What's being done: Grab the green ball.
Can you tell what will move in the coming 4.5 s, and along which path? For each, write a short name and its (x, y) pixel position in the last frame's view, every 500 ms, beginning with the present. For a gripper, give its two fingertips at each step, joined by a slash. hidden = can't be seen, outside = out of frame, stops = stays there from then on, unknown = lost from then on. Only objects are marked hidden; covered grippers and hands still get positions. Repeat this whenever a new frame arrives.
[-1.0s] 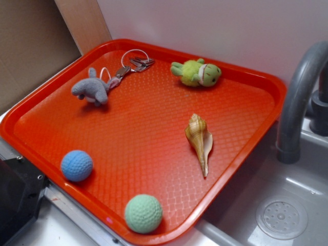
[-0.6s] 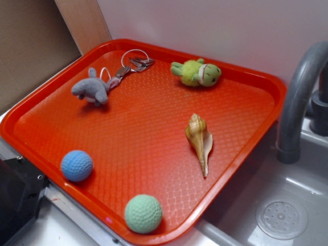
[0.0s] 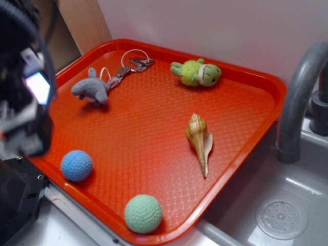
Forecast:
green dimpled ball: (143, 214) (143, 214) (143, 214) (143, 214) (143, 214) (142, 213) (137, 210) (120, 184) (81, 121) hidden
robot's right gripper: (35, 84)/(35, 114) (88, 138)/(69, 184) (115, 149)/(100, 192) (135, 187)/(123, 231) (141, 195)/(132, 241) (141, 195)/(132, 240) (133, 205)/(130, 233) (127, 199)/(125, 219) (55, 98)/(58, 105) outside

